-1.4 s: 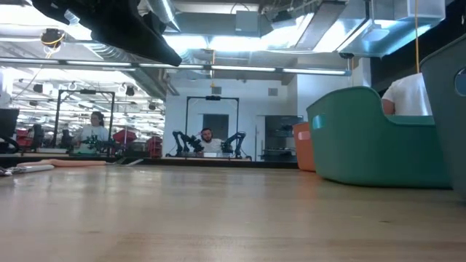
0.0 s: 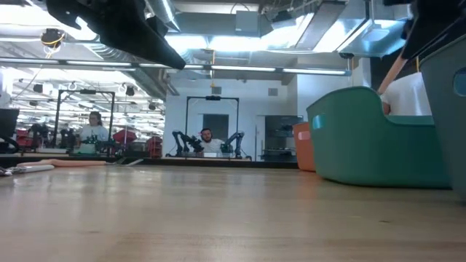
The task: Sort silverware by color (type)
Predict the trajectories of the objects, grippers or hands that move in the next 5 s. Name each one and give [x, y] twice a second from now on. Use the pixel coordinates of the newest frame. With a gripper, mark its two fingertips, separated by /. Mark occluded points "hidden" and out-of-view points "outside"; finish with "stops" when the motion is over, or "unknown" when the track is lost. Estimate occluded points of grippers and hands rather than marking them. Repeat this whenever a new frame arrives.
peach-handled fork: [379, 92] [373, 94] [368, 96] [367, 93] [363, 83] [346, 61] [344, 58] [388, 55] [424, 46] [424, 39] [425, 33]
robot's right gripper: [405, 59]/[403, 63] [380, 78]/[380, 80] [380, 77]/[379, 79] [380, 76]/[380, 79] [382, 44]/[380, 48] [377, 27]/[374, 32] [375, 24]/[373, 30] [400, 19]/[397, 25] [462, 17]/[460, 24] outside outside

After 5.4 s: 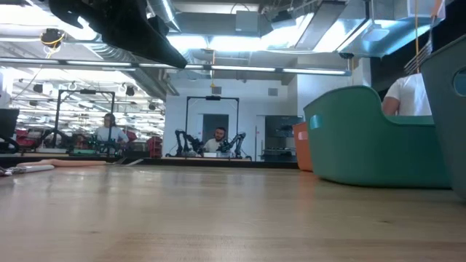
peach-handled fork: [429, 32] [421, 20] hidden hidden hidden hidden hidden hidden hidden hidden hidden
robot's left gripper: [184, 65]/[179, 63] [183, 64]/[178, 61] [183, 63]/[178, 60] [184, 61]/[179, 57] [181, 61]/[177, 58] [94, 92]/[90, 85] outside outside outside outside outside
robot's right gripper: outside outside outside outside outside/[431, 8] [346, 30]/[339, 40] [317, 63]/[314, 64] [321, 67]/[317, 71] stops

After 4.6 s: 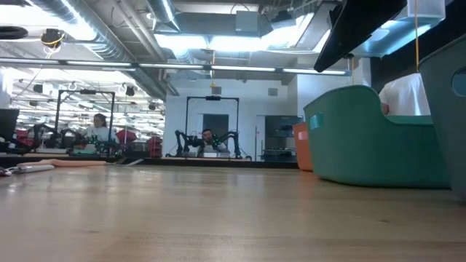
peach-handled fork: hidden hidden hidden [47, 37] [138, 24] [171, 20] [215, 17] [289, 14] [363, 12] [381, 24] [384, 66]
robot's left gripper: outside outside outside [74, 8]/[67, 2] outside outside outside outside outside outside outside
robot's right gripper: [322, 63]/[317, 72] [321, 63]/[317, 71] [328, 55]/[320, 64] outside/[275, 3] outside outside outside outside outside outside [358, 56]/[357, 57]

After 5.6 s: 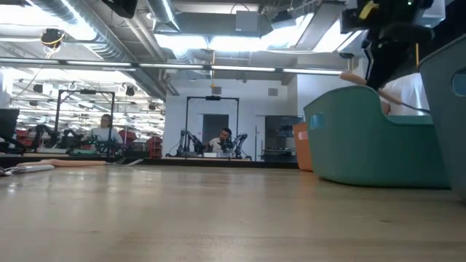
peach-handled fork: [386, 95] [386, 98] [386, 94] [387, 90] hidden hidden [463, 9] hidden hidden hidden hidden
robot's left gripper: outside outside outside outside outside outside outside outside [152, 13]/outside [80, 113]/[89, 112] [37, 144]/[48, 150]
robot's right gripper: [367, 94]/[367, 93] [364, 95]/[363, 95] [368, 96]/[367, 96] [367, 86]/[366, 86] [371, 54]/[369, 56] outside outside outside outside/[373, 18] outside/[305, 11] outside/[293, 5]

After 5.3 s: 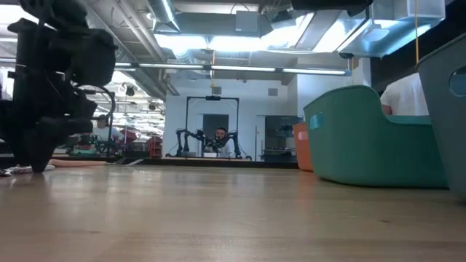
white-handled fork: [23, 170] [40, 169] [79, 164] [142, 87] [138, 167] [204, 199] [204, 199] [197, 198] [206, 166] [250, 90] [310, 44]
robot's left gripper: [27, 166]/[39, 171] [41, 170]/[46, 171] [92, 163]/[94, 163] [157, 72]/[157, 70] [168, 48]/[168, 48] [166, 72]/[166, 71] [132, 59]/[132, 59] [125, 57]/[125, 56] [124, 58]/[124, 57] [121, 57]/[121, 57] [120, 59]/[120, 59]
robot's right gripper: outside/[293, 5] outside/[294, 7] outside/[295, 6] outside/[286, 24] [201, 15]/[212, 43] [219, 118]/[217, 133] [186, 203]/[201, 192] [197, 217]/[200, 209] [197, 205]/[198, 202] [236, 97]/[235, 99] [298, 26]/[296, 29]

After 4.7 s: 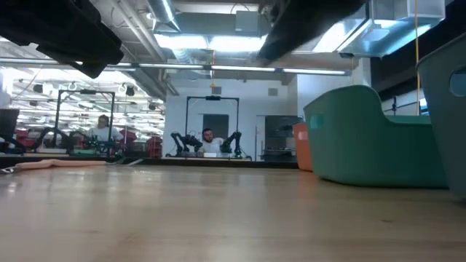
white-handled fork: [268, 59] [334, 47] [387, 92] hidden hidden hidden hidden hidden hidden hidden hidden
robot's left gripper: [120, 59]/[120, 59] [120, 59]/[120, 59] [121, 58]/[121, 58] [122, 58]/[121, 57] [122, 57]/[122, 57] [165, 78]/[163, 73] [173, 84]/[174, 80] [135, 106]/[140, 108] [102, 140]/[108, 144] [89, 161]/[94, 165] [92, 164]/[93, 165]
robot's right gripper: [260, 61]/[258, 63] [325, 36]/[323, 38] [387, 95]/[385, 95] [396, 126]/[393, 126] [398, 126]/[393, 125] [368, 46]/[359, 60] outside/[300, 11] [267, 26]/[276, 34] [264, 38]/[271, 43] stops

